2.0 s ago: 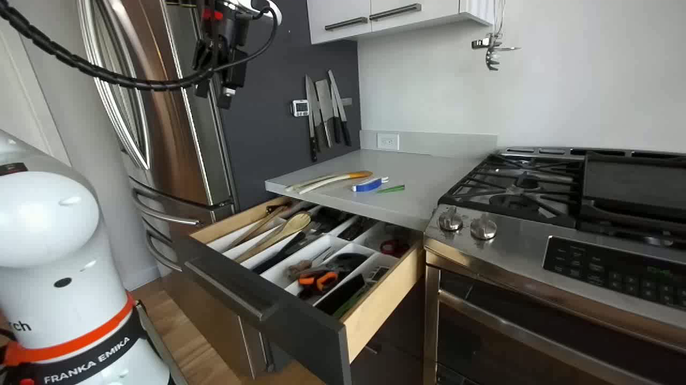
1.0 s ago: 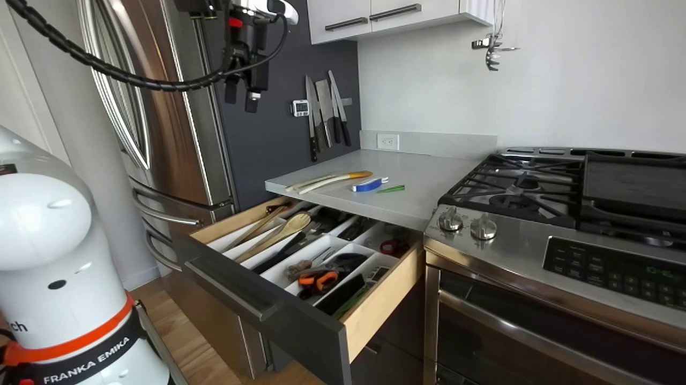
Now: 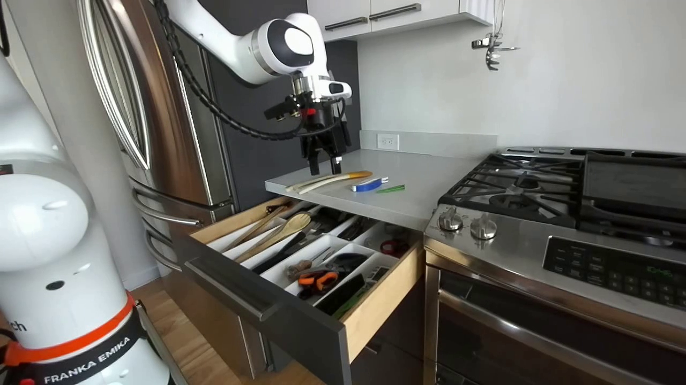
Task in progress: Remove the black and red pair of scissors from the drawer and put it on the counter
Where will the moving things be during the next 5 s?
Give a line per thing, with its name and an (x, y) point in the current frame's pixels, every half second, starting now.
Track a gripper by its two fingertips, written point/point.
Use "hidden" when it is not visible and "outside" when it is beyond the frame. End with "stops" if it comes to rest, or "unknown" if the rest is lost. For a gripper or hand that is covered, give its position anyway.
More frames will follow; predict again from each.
gripper: (337, 174)/(317, 174) (359, 200)/(339, 200) (365, 209)/(344, 208) (373, 215)/(351, 218) (383, 227)/(360, 232) (391, 229)/(368, 237) (396, 233)/(373, 243) (400, 237)/(379, 246) (398, 244)/(382, 251) (392, 247)/(388, 249) (392, 246)/(390, 246)

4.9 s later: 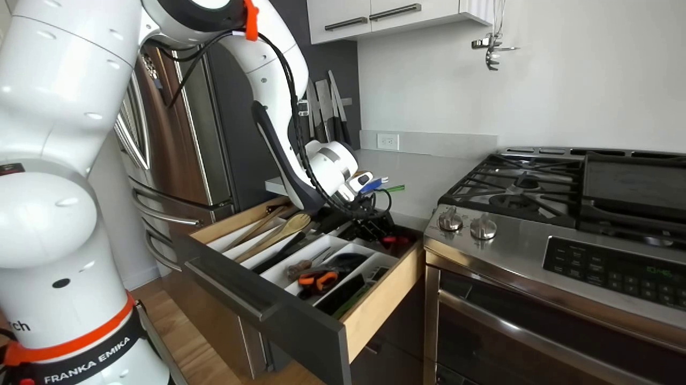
black and red scissors: (397, 241) (388, 233) (375, 231) (362, 226) (348, 216) (335, 206) (325, 193) (326, 162) (341, 127) (357, 109) (378, 122)
gripper: (392, 246)/(390, 247) (384, 241)/(382, 242) (371, 239)/(369, 240) (352, 236)/(350, 236) (333, 222)/(331, 223) (332, 201)/(330, 202) (327, 180)/(325, 180) (323, 139)/(321, 139) (352, 100)/(350, 100) (355, 102)/(353, 102) (383, 104)/(381, 104)

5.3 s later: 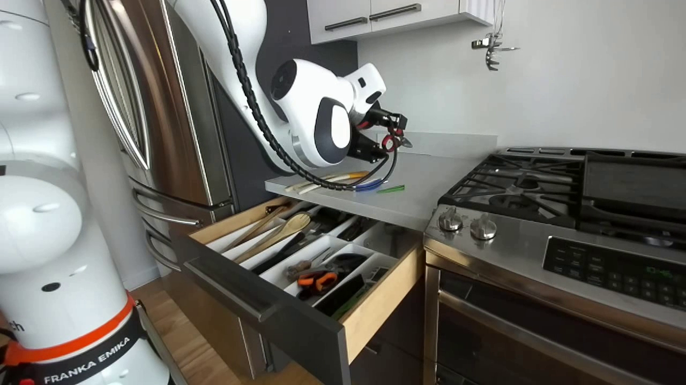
black and red scissors: (393, 141) (399, 153) (404, 165) (409, 176) (409, 180) (409, 184) (409, 187) (417, 192) stops
gripper: (399, 123)/(397, 123) (401, 141)/(399, 141) (404, 147)/(402, 146) (410, 162)/(409, 162) (407, 172)/(405, 172) (413, 171)/(401, 175) (416, 174)/(394, 180) (429, 186)/(404, 187) (420, 185)/(394, 182) (394, 188)/(367, 182) (374, 219)/(347, 209)

